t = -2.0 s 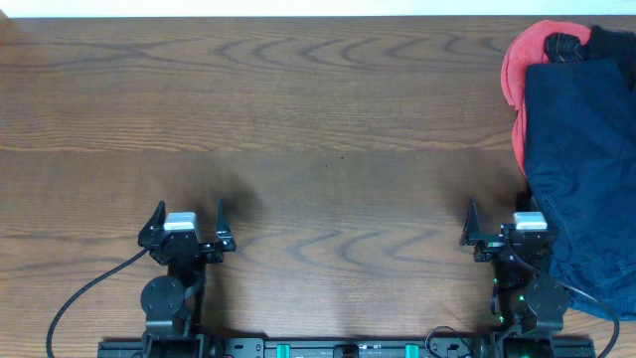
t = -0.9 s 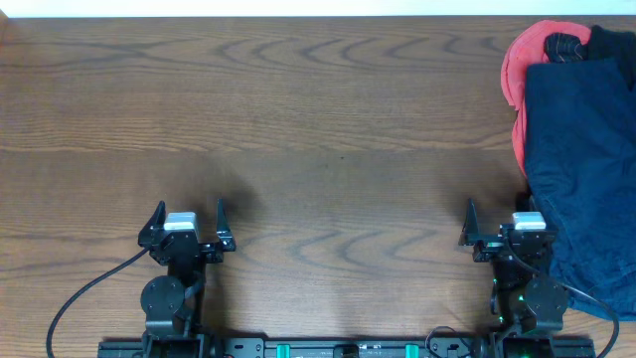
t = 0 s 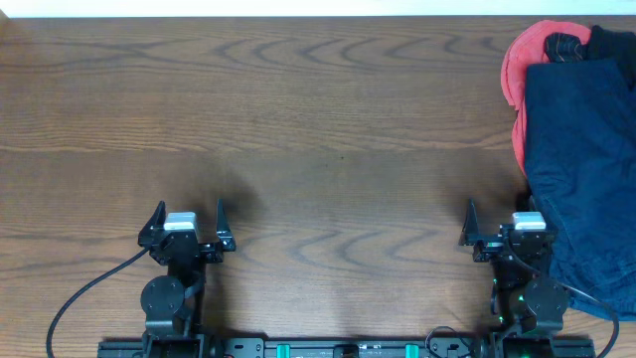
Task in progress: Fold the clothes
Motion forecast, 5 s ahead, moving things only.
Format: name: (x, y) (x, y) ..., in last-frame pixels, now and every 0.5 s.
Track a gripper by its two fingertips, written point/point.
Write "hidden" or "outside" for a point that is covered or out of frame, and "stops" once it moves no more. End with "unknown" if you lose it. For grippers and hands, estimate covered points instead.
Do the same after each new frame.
navy blue shorts: (588, 181) (588, 181) (588, 181) (588, 181) (588, 181) (588, 181) (588, 181) (583, 177) (561, 172) (512, 168) (463, 164)
robot's left gripper: (165, 205)/(219, 203) (165, 205)/(219, 203) (164, 216)/(218, 212) (160, 203)/(215, 198) (177, 205)/(229, 200) (177, 205)/(229, 200) (177, 205)/(229, 200) (177, 205)/(229, 200) (177, 205)/(229, 200) (177, 205)/(229, 200) (206, 204)/(253, 198)
robot's right gripper: (471, 200)/(528, 198) (471, 199)/(528, 198) (487, 195)/(545, 201) (490, 163)/(549, 167) (507, 166)/(562, 172) (525, 187)/(563, 194) (544, 188)/(556, 191) (560, 172)/(565, 174) (447, 141)/(449, 141) (314, 137)/(331, 128) (417, 126)/(469, 125)

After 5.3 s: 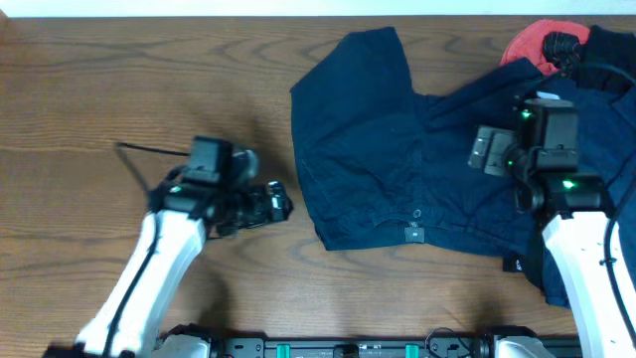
navy blue shorts: (433, 161) (379, 159) (325, 157) (270, 155) (244, 155) (237, 155) (237, 155) (265, 160) (300, 166) (327, 171) (325, 166)
robot's left gripper: (253, 217)/(294, 207) (313, 239)/(338, 230) (305, 239)/(306, 239) (129, 121)/(151, 105) (148, 226)/(189, 192) (161, 265)/(201, 233) (161, 269)/(202, 238) (161, 268)/(202, 237) (176, 265)/(216, 234) (231, 252)/(272, 230) (249, 234)/(259, 227)
robot's right gripper: (482, 138)/(537, 149) (486, 145)/(541, 157) (485, 150)/(540, 162) (485, 157)/(541, 168) (437, 186)/(484, 191) (367, 230)/(406, 231) (354, 223)/(392, 237) (371, 218)/(372, 219) (469, 195)/(469, 195) (480, 206)/(480, 206) (480, 211)/(480, 211)

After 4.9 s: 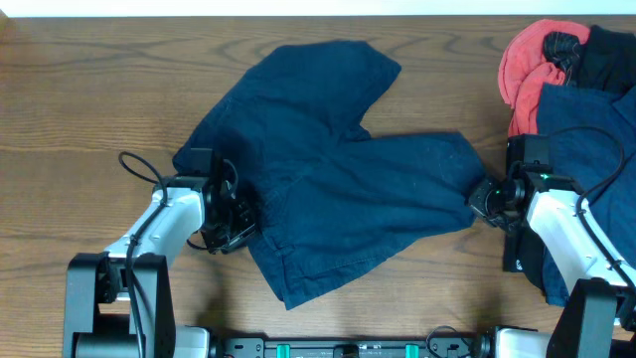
navy blue shorts: (321, 171) (339, 147) (344, 143) (344, 143) (344, 143) (334, 157) (324, 171) (319, 167) (315, 145) (301, 135) (287, 131)
robot's left gripper: (247, 243)/(260, 234) (245, 182)/(251, 178) (223, 190)/(245, 172) (225, 242)/(255, 214) (258, 263)/(279, 231) (277, 249)/(280, 245) (271, 279)/(271, 279) (250, 273)/(251, 273) (209, 201)/(210, 200) (182, 162)/(182, 162) (154, 161)/(173, 130)
robot's right gripper: (480, 210)/(480, 210) (479, 219)/(479, 219) (479, 213)/(479, 213) (479, 211)/(479, 211) (479, 211)/(479, 211) (479, 212)/(479, 212) (482, 216)/(482, 216) (485, 158)/(485, 158) (425, 74)/(425, 74) (381, 55)/(381, 55) (372, 57)/(395, 54)

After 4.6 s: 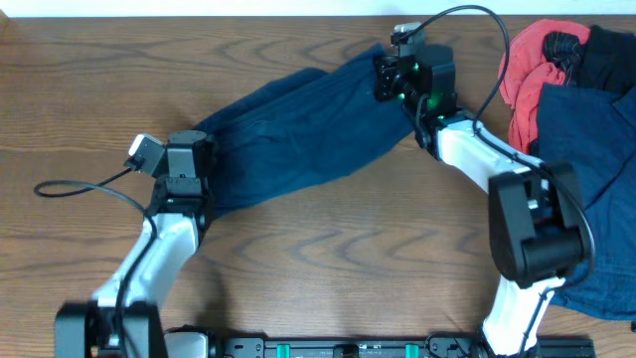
navy blue shorts: (297, 133) (284, 130) (281, 131) (284, 133) (313, 150) (322, 152) (331, 152) (330, 157) (311, 167) (297, 173) (295, 170)
robot's left gripper: (179, 157)/(179, 156) (148, 153)/(174, 117) (166, 166)/(203, 138) (184, 196)/(220, 171) (196, 212)/(233, 189) (179, 180)/(218, 158) (204, 172)/(229, 154) (234, 186)/(235, 185) (224, 182)/(225, 182) (215, 152)/(216, 152) (211, 148)/(211, 148)
robot's right gripper: (378, 56)/(379, 56) (369, 60)/(397, 56) (375, 114)/(408, 112) (399, 136)/(399, 136) (437, 164)/(438, 164) (447, 126)/(478, 133) (442, 127)/(472, 132) (407, 139)/(416, 139) (333, 177)/(333, 177) (277, 213)/(277, 213) (381, 142)/(381, 142)

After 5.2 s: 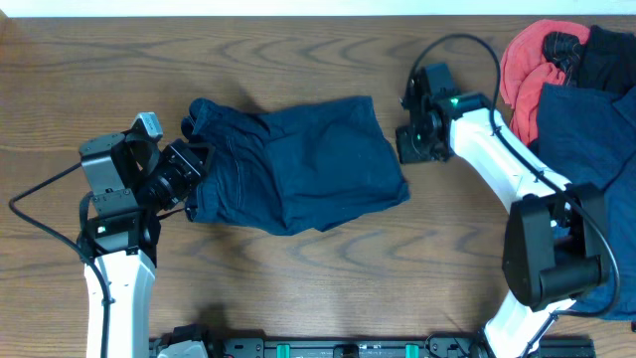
navy blue shorts: (296, 166) (298, 158) (309, 155) (319, 154) (330, 154) (328, 156) (327, 158) (343, 160) (348, 161) (345, 168) (343, 174)
robot's left gripper: (210, 146)/(211, 145) (227, 130)/(228, 129) (291, 113)/(292, 112) (345, 123)/(346, 122) (329, 97)/(336, 93) (270, 138)/(280, 133) (270, 181)/(281, 176) (271, 201)/(280, 198) (236, 95)/(264, 91) (267, 113)/(291, 109) (271, 170)/(280, 168)
robot's right gripper: (410, 154)/(410, 154) (393, 180)/(393, 180) (378, 187)/(378, 187) (377, 187)/(377, 187) (407, 188)/(412, 187) (380, 133)/(387, 131) (353, 201)/(359, 200) (398, 170)/(409, 168) (402, 136)/(415, 136) (378, 173)/(391, 171) (376, 170)/(391, 168)

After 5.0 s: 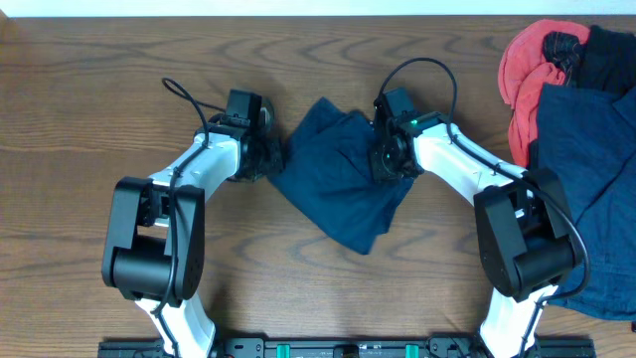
navy blue shorts: (343, 174) (353, 177) (353, 177) (352, 176) (313, 161) (169, 120) (140, 132) (137, 139) (131, 139) stops
robot's left gripper: (271, 170)/(280, 168) (257, 191)/(282, 186) (273, 138)/(310, 134) (311, 155)/(338, 155) (279, 138)/(280, 138) (107, 140)/(107, 139) (95, 174)/(107, 149) (81, 181)/(103, 137) (214, 150)/(262, 146) (184, 181)/(238, 177) (140, 212)/(203, 205)
robot's right gripper: (376, 170)/(391, 168) (393, 140)/(418, 136) (404, 115)/(437, 109) (404, 117)/(437, 111) (406, 124)/(439, 118) (407, 128)/(440, 122) (407, 128)/(440, 122) (399, 128)/(448, 120) (421, 99)/(471, 100) (481, 116)/(538, 126) (506, 200)/(563, 223)

